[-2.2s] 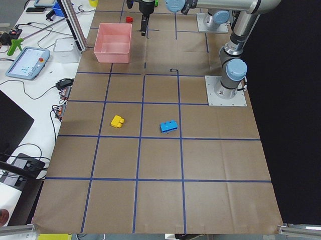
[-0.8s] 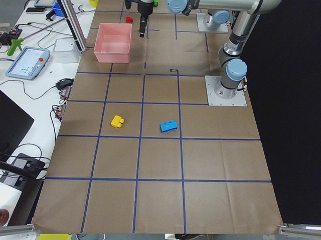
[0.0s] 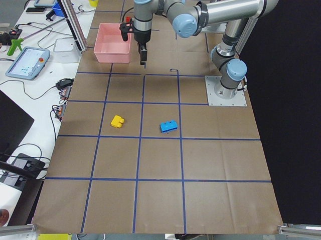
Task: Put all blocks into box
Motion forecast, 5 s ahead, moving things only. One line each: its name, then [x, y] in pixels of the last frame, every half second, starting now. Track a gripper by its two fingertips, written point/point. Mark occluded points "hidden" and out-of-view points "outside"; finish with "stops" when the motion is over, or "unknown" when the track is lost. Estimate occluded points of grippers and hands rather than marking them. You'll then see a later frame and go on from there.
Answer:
blue block: [169, 127] [169, 127] [169, 127] [169, 127] [169, 127] [169, 127] [169, 127] [169, 127] [169, 127] [168, 126] [163, 122]
robot's left gripper: [142, 65]/[140, 53] [154, 101]/[149, 88] [166, 115]/[160, 102] [168, 125]/[163, 113] [168, 134]/[162, 122] [166, 134]/[161, 122] [166, 134]/[161, 122] [167, 133]/[161, 121] [168, 132]/[163, 120] [167, 130]/[163, 122] [165, 130]/[161, 122]
robot's right gripper: outside outside outside outside outside outside outside [156, 2]/outside [156, 3]/outside [156, 5]/outside [156, 5]/[157, 1]

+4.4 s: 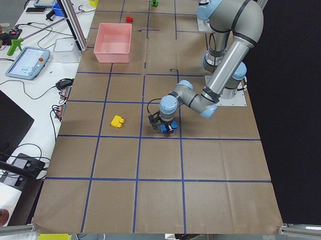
blue block: [169, 127] [165, 123] [160, 119] [152, 107] [135, 76] [119, 46] [113, 41] [114, 51] [113, 51] [113, 51] hidden
robot's left gripper: [168, 130]/[163, 121] [166, 130]/[163, 122] [160, 125]/[157, 117] [139, 110]/[137, 100] [115, 76]/[117, 67] [111, 42]/[112, 35] [111, 43]/[112, 36] [111, 48]/[112, 42] [109, 39]/[111, 29] [104, 46]/[105, 35] [103, 75]/[103, 63]
robot's right gripper: [156, 5]/outside [156, 5]/[157, 1] [156, 5]/[157, 2] [155, 1]/outside outside outside outside [125, 2]/[123, 0] [122, 5]/[120, 3] [116, 19]/[114, 18] [111, 29]/[109, 27]

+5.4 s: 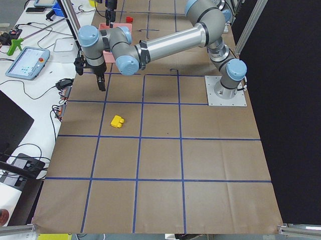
red block: [129, 20] [129, 20] [129, 20] [129, 20] [129, 20] [129, 20] [129, 20] [129, 18] [129, 6] [125, 8] [118, 20]
robot's left gripper: [105, 95]/[103, 82] [112, 105]/[102, 95] [124, 107]/[110, 99] [129, 119]/[114, 113] [121, 118]/[108, 112] [119, 120]/[107, 114] [120, 121]/[108, 115] [124, 123]/[113, 117] [126, 127]/[114, 121] [124, 127]/[114, 122] [122, 126]/[115, 123]
robot's right gripper: [112, 28]/[109, 26] [111, 15]/[108, 11] [121, 4]/outside [129, 12]/[129, 5] [130, 19]/[130, 12] [130, 23]/[130, 16] [131, 23]/[130, 20] [130, 19]/[130, 16] [129, 6]/[129, 4] [128, 4]/[128, 3] [119, 22]/[120, 21]

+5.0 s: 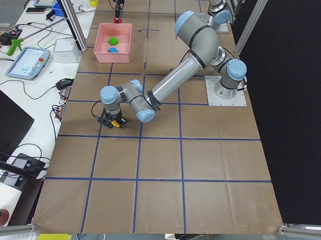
yellow block: [116, 121] [116, 119] [115, 116] [114, 110] [118, 95] [129, 76] [126, 61] [114, 47] [108, 44] [105, 49] [104, 53]
red block: [117, 21] [121, 30] [124, 39] [126, 46] [126, 46] hidden hidden [126, 46] stops
robot's left gripper: [121, 126]/[115, 123] [118, 123]/[115, 121] [116, 119]/[115, 119] [116, 112]/[115, 112] [123, 93]/[123, 92] [136, 78]/[136, 77] [114, 65]/[114, 64] [105, 50]/[105, 50] [108, 43]/[108, 42] [110, 44]/[109, 42] [108, 43]/[107, 35]
robot's right gripper: [118, 23]/[119, 22] [113, 29]/[114, 27] [113, 28]/[113, 25] [112, 24]/[113, 21] [118, 6]/[117, 2] outside outside outside outside outside outside

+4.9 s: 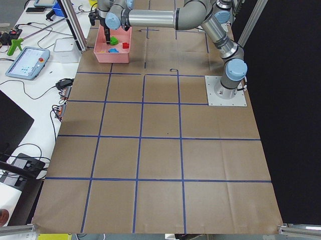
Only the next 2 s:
robot's left gripper: [109, 44]/[108, 37] [105, 39]/[103, 29] [120, 35]/[120, 26] [139, 44]/[141, 34] [145, 43]/[148, 33]

